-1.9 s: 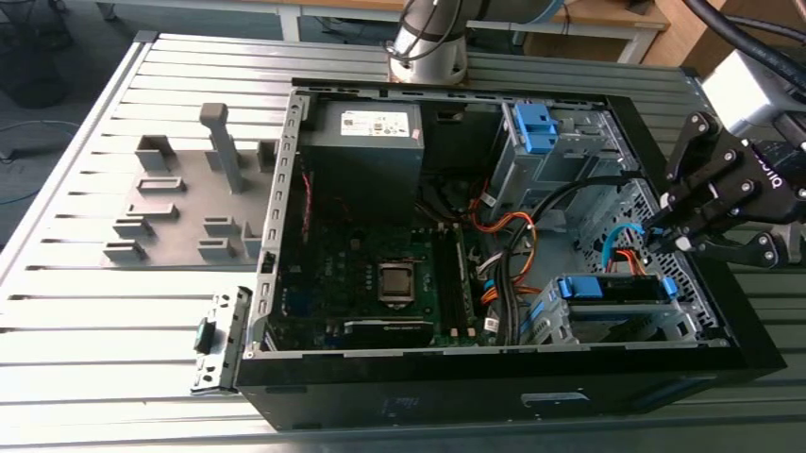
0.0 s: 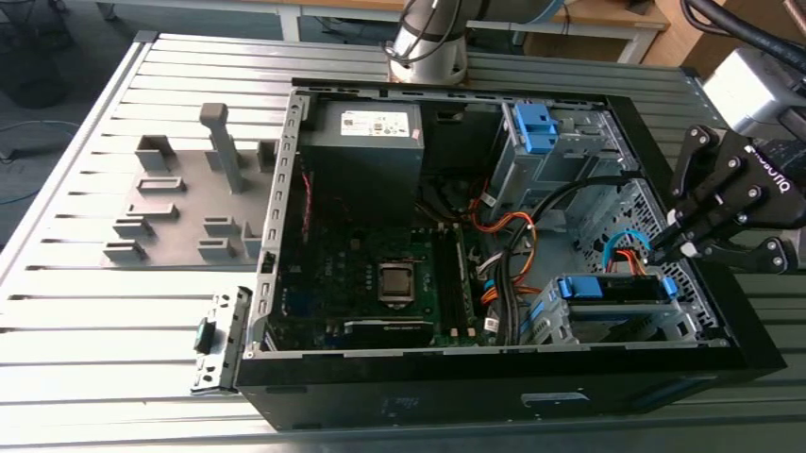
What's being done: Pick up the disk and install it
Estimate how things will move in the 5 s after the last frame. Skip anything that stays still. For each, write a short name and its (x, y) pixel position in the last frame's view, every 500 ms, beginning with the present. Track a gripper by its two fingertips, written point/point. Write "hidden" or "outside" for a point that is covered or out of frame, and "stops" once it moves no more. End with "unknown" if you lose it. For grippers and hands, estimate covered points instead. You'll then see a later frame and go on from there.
blue SATA cable: (628, 248) (628, 249) (628, 250) (627, 251) (623, 252) (621, 253) (619, 254) stops
gripper: (660, 246)/(666, 257) (662, 249)/(665, 255) (661, 250)/(664, 256) (661, 257)/(664, 263) (652, 253)/(655, 259) (649, 262)/(651, 268) (643, 268)/(646, 274) (639, 270)/(641, 277) stops

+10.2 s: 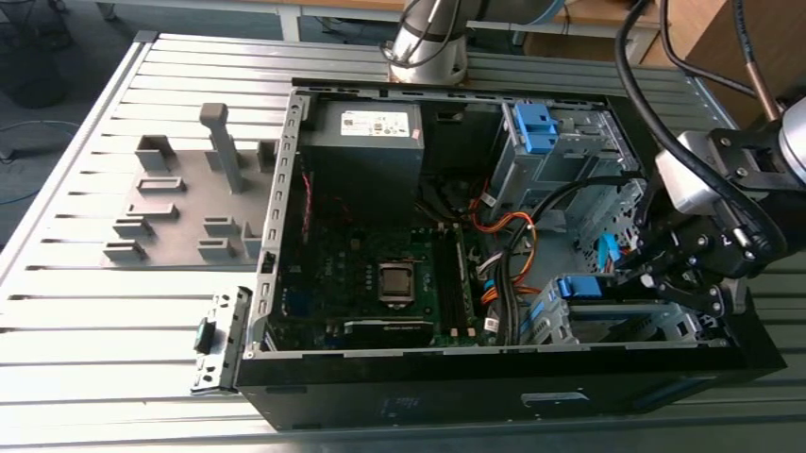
gripper: (625, 267)/(629, 280) (634, 258)/(638, 271) (633, 256)/(637, 269) (630, 266)/(630, 266) (629, 269)/(629, 269) (628, 272)/(628, 272) (627, 273)/(628, 273) (630, 270)/(630, 271) (640, 266)/(640, 267) (651, 263)/(651, 264) (665, 251)/(665, 252)

